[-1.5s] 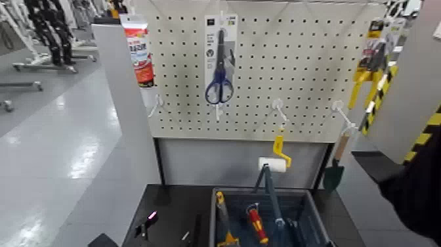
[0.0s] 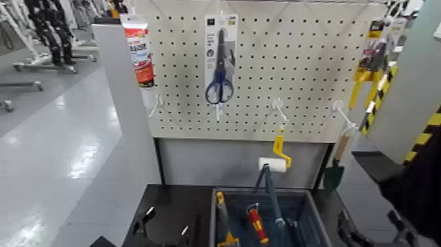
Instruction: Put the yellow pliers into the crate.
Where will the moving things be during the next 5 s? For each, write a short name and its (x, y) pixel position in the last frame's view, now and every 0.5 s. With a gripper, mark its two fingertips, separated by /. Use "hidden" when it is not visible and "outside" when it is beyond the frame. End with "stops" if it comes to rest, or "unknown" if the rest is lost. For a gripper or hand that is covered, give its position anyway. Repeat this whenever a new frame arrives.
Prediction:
yellow pliers in packaging: (373, 61) (373, 61) (373, 61) (373, 61) (373, 61) (373, 61) (373, 61) (373, 61) (374, 58) (378, 55) (386, 47)
red and yellow screwdriver: (257, 225) (257, 225) (257, 225) (257, 225) (257, 225) (251, 230) (248, 233) stops
robot's left gripper: (155, 212)/(188, 232) (154, 212)/(188, 231) (155, 211)/(188, 230) (155, 210)/(189, 229) (156, 209)/(190, 228) (158, 207)/(192, 227) (160, 206)/(193, 226) stops
robot's right gripper: (343, 217)/(392, 215) (376, 183)/(429, 182) (406, 147)/outside (408, 117)/outside (400, 93)/(433, 84) (388, 80)/(407, 71) (374, 77)/(388, 68) (363, 70)/(371, 64) (361, 64)/(362, 63) (364, 61)/(366, 61) (370, 51)/(371, 50)

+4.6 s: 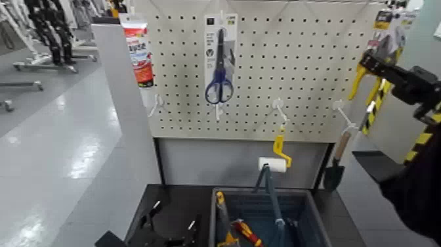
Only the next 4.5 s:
yellow pliers in packaging: (379, 54) (387, 46) (358, 77) (329, 108) (313, 136) (304, 163) (298, 184) (294, 207) (296, 226) (298, 228)
robot's left gripper: (162, 206)/(195, 226) (163, 207)/(196, 226) (166, 209)/(199, 227) (171, 211)/(203, 229) stops
robot's right gripper: (365, 60)/(366, 59) (371, 49)/(373, 47) (345, 63)/(347, 62) (310, 108)/(312, 107) (296, 144)/(297, 143) (292, 165)/(294, 165) (288, 184)/(289, 184) (284, 199)/(290, 196) (287, 199)/(302, 191) (293, 195)/(318, 185)

